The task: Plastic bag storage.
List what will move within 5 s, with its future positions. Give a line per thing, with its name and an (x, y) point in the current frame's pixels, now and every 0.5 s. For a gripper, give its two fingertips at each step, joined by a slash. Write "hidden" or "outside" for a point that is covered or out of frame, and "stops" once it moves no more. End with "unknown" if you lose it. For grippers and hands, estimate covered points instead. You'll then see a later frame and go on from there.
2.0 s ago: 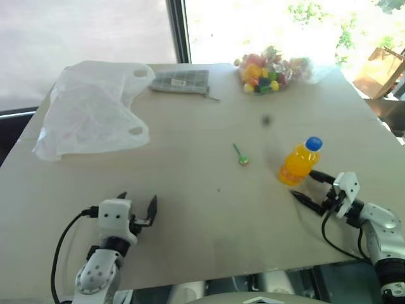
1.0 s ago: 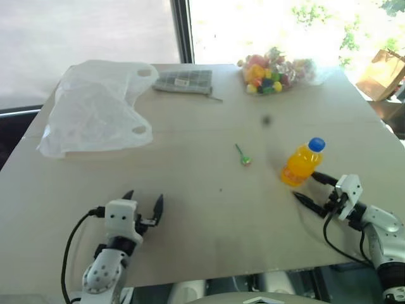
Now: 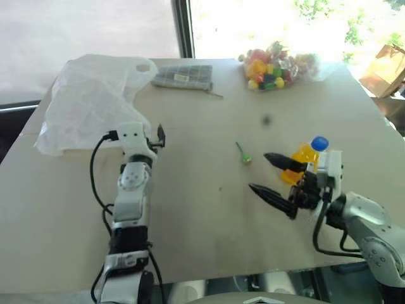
white plastic bag: (95, 105) (94, 106) (89, 118) (89, 135) (89, 142) (96, 153) (114, 166) (114, 167) (138, 125) (157, 119) (157, 125)
green lollipop: (242, 156) (242, 156) (242, 156) (241, 156) (232, 153) (199, 148) (161, 172) (166, 125) (177, 70) (196, 91) (182, 120)
orange drink bottle with blue cap: (301, 161) (301, 161) (301, 161) (300, 161) (296, 157) (293, 155) stops
left gripper: (137, 123)/(160, 124) (154, 125)/(158, 124) (118, 161)/(122, 160) (88, 195)/(91, 193) (99, 201)/(103, 200) (139, 205)/(142, 203) (174, 216)/(178, 215) (182, 218)/(186, 217) (170, 194)/(174, 194) (165, 186)/(169, 185) (162, 183)/(166, 183)
right gripper: (248, 184)/(263, 155) (244, 183)/(260, 153) (240, 182)/(257, 153) (229, 165)/(248, 150) (220, 162)/(235, 152) (196, 156)/(201, 149) (159, 179)/(165, 170) (156, 130)/(164, 122) (168, 77)/(178, 71) (188, 98)/(198, 92) (175, 129)/(183, 122)

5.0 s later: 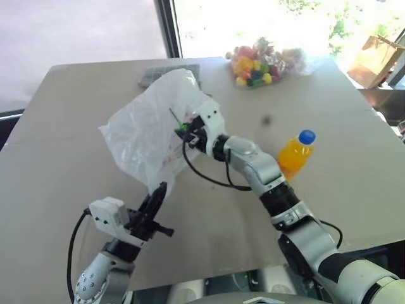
white plastic bag: (157, 125) (167, 122) (175, 124) (175, 123) (178, 122) (180, 121) (173, 121) (176, 121) (173, 122) (174, 122) (178, 114)
green lollipop: (181, 122) (205, 139) hidden hidden hidden hidden hidden hidden hidden hidden hidden
orange drink bottle with blue cap: (293, 155) (294, 155) (299, 158) (299, 158) (301, 158) (301, 158) (262, 143) (209, 131) (176, 125) (167, 126) (169, 125)
left gripper: (162, 183)/(166, 182) (141, 167)/(145, 165) (148, 172)/(152, 172) (151, 169)/(155, 168) (159, 168)/(162, 167) (162, 167)/(166, 167) (164, 169)/(168, 168) (171, 169)/(175, 168) (172, 170)/(175, 169) (172, 170)/(176, 169) (163, 145)/(167, 144)
right gripper: (175, 131)/(182, 124) (199, 147)/(204, 138) (175, 123)/(182, 118) (228, 201)/(235, 177) (272, 220)/(282, 197) (277, 168)/(300, 156) (240, 154)/(260, 142) (194, 131)/(208, 125) (196, 135)/(215, 128) (241, 123)/(262, 109) (241, 107)/(258, 99)

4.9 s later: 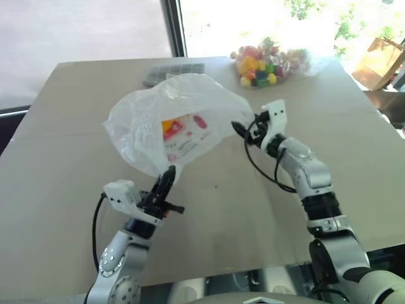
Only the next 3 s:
white plastic bag: (174, 121) (189, 96) (201, 73) (216, 65) (220, 64) (214, 77) (218, 79)
orange drink bottle with blue cap: (165, 124) (183, 128) (199, 131) (224, 124) (232, 123) (224, 131) (225, 133)
left gripper: (171, 167)/(175, 166) (142, 84)/(147, 84) (114, 5)/(119, 4) (111, 2)/(116, 2) (107, 0)/(112, 0) (102, 49)/(120, 48) (132, 172)/(154, 177)
right gripper: (232, 122)/(251, 113) (265, 65)/(277, 60) (292, 20)/(299, 18) (315, 8)/(322, 7) (320, 0)/(326, 0) (297, 46)/(312, 45) (283, 156)/(296, 143)

